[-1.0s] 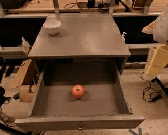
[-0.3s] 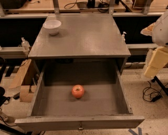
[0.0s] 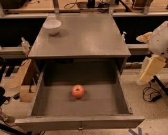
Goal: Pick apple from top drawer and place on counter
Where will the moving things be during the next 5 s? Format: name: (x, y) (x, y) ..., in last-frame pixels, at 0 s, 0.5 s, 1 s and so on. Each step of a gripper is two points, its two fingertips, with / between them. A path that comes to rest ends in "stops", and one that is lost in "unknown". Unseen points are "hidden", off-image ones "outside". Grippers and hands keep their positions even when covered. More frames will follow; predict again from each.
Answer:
red apple: (78, 91) (78, 91) (78, 91) (78, 91) (78, 91) (78, 91) (78, 92) (77, 92) (77, 93) (78, 90) (82, 84)
robot gripper: (136, 39)/(138, 83) (127, 47)/(128, 89) (118, 55)/(118, 94) (112, 56)/(112, 94) (102, 61)/(101, 96) (89, 69)/(88, 100) (82, 75)/(81, 101) (78, 81)/(78, 101) (75, 87)/(74, 102) (76, 84)/(75, 98) (80, 76)/(80, 92)

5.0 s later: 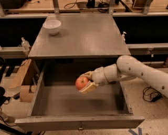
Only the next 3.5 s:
red apple: (82, 84) (92, 65) (101, 47) (97, 34) (97, 36) (97, 40) stops
robot gripper: (80, 76)/(80, 92) (89, 58)/(89, 73) (99, 40)/(97, 55) (95, 29)/(93, 41) (95, 32)/(92, 42) (95, 38)/(93, 46) (96, 39)/(93, 48) (96, 39)/(93, 48)

